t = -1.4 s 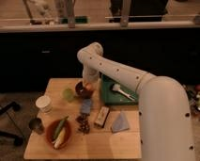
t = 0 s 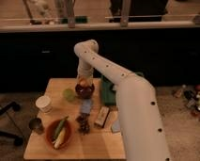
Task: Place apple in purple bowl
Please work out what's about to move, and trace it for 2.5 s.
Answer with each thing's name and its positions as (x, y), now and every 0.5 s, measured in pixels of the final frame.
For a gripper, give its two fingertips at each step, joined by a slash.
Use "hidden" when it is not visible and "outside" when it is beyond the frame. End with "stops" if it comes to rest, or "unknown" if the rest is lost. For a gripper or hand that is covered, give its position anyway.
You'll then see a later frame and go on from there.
robot's right gripper: (85, 85)/(83, 85) (83, 85)/(82, 85) (84, 85)/(83, 85) (85, 85)/(84, 85) (86, 86)/(82, 85) (91, 87)/(77, 83)

